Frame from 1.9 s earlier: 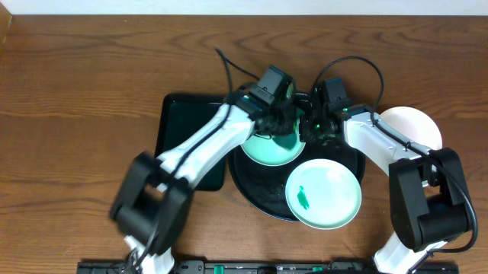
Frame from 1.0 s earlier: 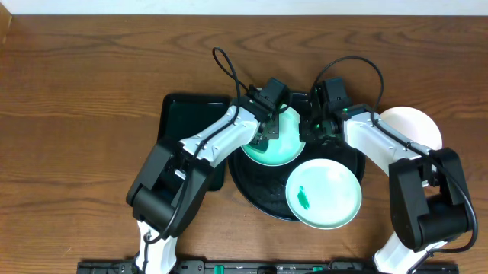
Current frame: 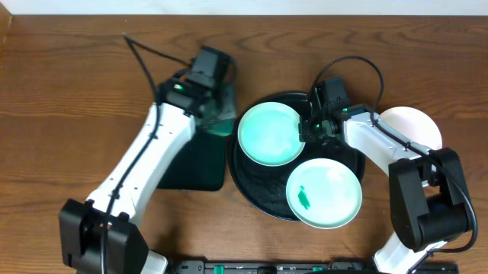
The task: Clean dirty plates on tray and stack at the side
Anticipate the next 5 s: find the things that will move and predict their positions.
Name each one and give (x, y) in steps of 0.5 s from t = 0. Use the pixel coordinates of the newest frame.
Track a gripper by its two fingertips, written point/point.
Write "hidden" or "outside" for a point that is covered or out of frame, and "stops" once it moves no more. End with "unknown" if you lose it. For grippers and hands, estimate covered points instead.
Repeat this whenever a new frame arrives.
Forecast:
green sponge: (220, 117) (197, 134) (184, 144) (180, 144) stops
robot's left gripper: (217, 109)/(218, 109) (187, 133)/(189, 133) (184, 140)/(185, 140) (177, 140)/(181, 140) (167, 133)/(182, 129) (114, 121)/(140, 101) stops

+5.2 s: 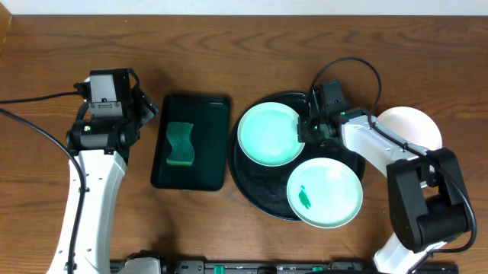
wiped mint green plate: (271, 134) (275, 132) (280, 131) (268, 123) (246, 110) (222, 108) (208, 113) (201, 110) (202, 107) (205, 109) (203, 116)
robot's right gripper: (303, 131)/(303, 131) (314, 126)/(314, 126) (315, 126)/(315, 126) (311, 127)/(311, 127) (281, 109)/(281, 109) (258, 110)/(258, 110) (245, 116)/(245, 116) (238, 106)/(238, 106) (238, 100)/(238, 100) (242, 98)/(242, 98) (236, 101)/(236, 101)

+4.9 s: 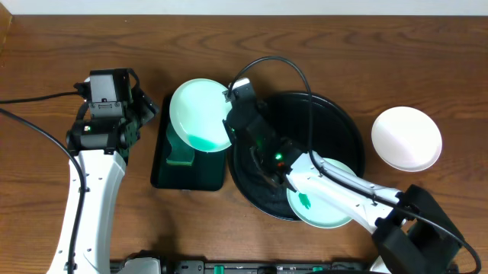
wiped mint green plate: (203, 115) (204, 121) (205, 122) (208, 120) (211, 116) (211, 112) (211, 110) (211, 110) (212, 110) (213, 110) (210, 114)
robot's right gripper: (237, 101)/(237, 101) (232, 106)/(232, 106) (227, 111)/(227, 111) (222, 108)/(222, 108) (228, 110)/(228, 110) (227, 105)/(227, 105) (227, 105)/(227, 105) (227, 105)/(227, 105) (228, 105)/(228, 105) (228, 105)/(228, 105) (226, 108)/(226, 108)

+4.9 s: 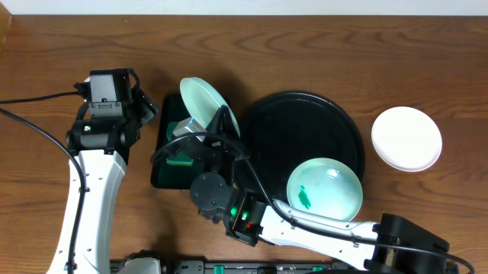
wiped mint green plate: (210, 113) (213, 117) (210, 122) (237, 111) (323, 101) (389, 112) (410, 137) (413, 143) stops
robot's right gripper: (226, 108)/(226, 108) (231, 112)/(231, 112) (236, 111)/(236, 111) (270, 105)/(270, 105) (365, 112)/(365, 112) (423, 133)/(423, 133) (440, 164)/(440, 164) (430, 178)/(430, 178) (425, 177)/(425, 177) (424, 175)/(425, 179) (424, 171)/(425, 176)

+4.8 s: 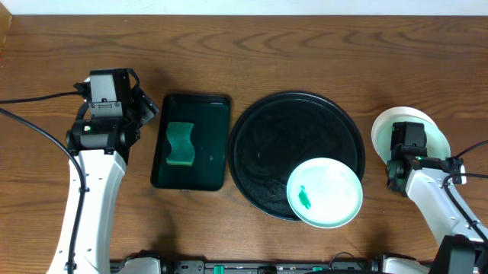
mint plate with green smear: (324, 193) (324, 193) (324, 193) (324, 193) (324, 193) (324, 193) (324, 193) (324, 193) (324, 193) (324, 187) (323, 165)
robot's right gripper: (424, 174)/(425, 178) (422, 166)/(423, 171) (412, 159)/(420, 167) (385, 143)/(398, 151) (378, 156)/(395, 164) (365, 173)/(387, 184) (352, 204)/(362, 211) (352, 205)/(357, 209) (356, 207)/(359, 208) (359, 204)/(359, 204) (352, 182)/(352, 182)

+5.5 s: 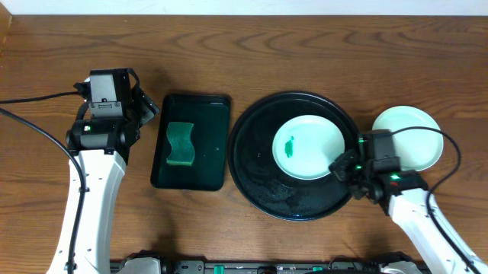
mint plate with green smear: (308, 147) (297, 146) (297, 146) (298, 146) (298, 146) (298, 146) (299, 146) stops
robot's right gripper: (332, 169)/(332, 169) (318, 169)/(323, 175) (320, 155)/(340, 165) (329, 140)/(346, 144) (328, 147)/(338, 149) (333, 148)/(333, 148) (333, 148)/(335, 148) (335, 146)/(339, 146) stops

